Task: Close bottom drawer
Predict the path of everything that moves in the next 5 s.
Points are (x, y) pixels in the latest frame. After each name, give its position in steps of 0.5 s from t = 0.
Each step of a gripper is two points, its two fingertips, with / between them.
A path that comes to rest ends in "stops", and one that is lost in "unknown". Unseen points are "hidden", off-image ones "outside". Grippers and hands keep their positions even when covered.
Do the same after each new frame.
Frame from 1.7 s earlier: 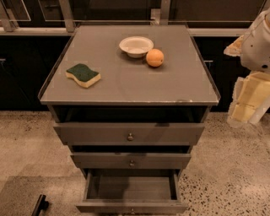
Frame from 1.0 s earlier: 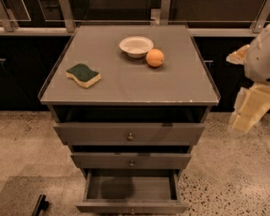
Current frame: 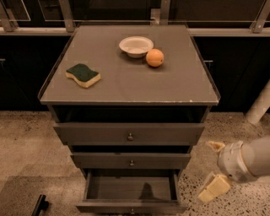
robot gripper with yellow fingers: (207, 143)/(200, 199) (200, 155)/(195, 188) (196, 165)/(193, 179) (191, 173)/(191, 177) (181, 184)/(181, 186) (174, 190)/(175, 192) (172, 194)/(173, 197) (173, 198)/(174, 201) (175, 204)/(175, 207) (173, 207)/(174, 210) (173, 208)/(174, 211)

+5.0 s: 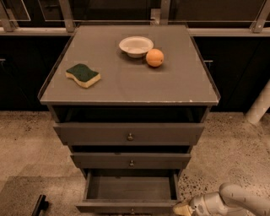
gray drawer with round knob: (132, 192) (132, 192) (132, 192) (132, 190) (132, 186) (132, 183) (132, 181) (132, 180) (132, 178) (132, 177) (132, 175)
robot gripper with yellow fingers: (173, 208)/(174, 211) (173, 209)/(174, 211) (173, 209)/(174, 211) (173, 208)/(174, 210) (172, 203)/(173, 205) (171, 198)/(172, 201) (168, 194)/(169, 197) (165, 192)/(166, 194) (165, 190)/(165, 192) (163, 186)/(163, 189) (161, 182)/(161, 185)

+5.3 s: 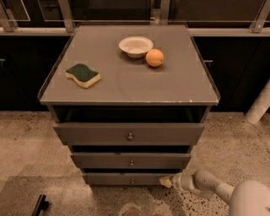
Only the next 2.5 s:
robot gripper with yellow fingers: (159, 180)/(160, 182) (159, 180)/(160, 182) (163, 183)/(164, 185) (168, 187)/(169, 189) (169, 190)/(170, 192) (170, 192)/(171, 194)

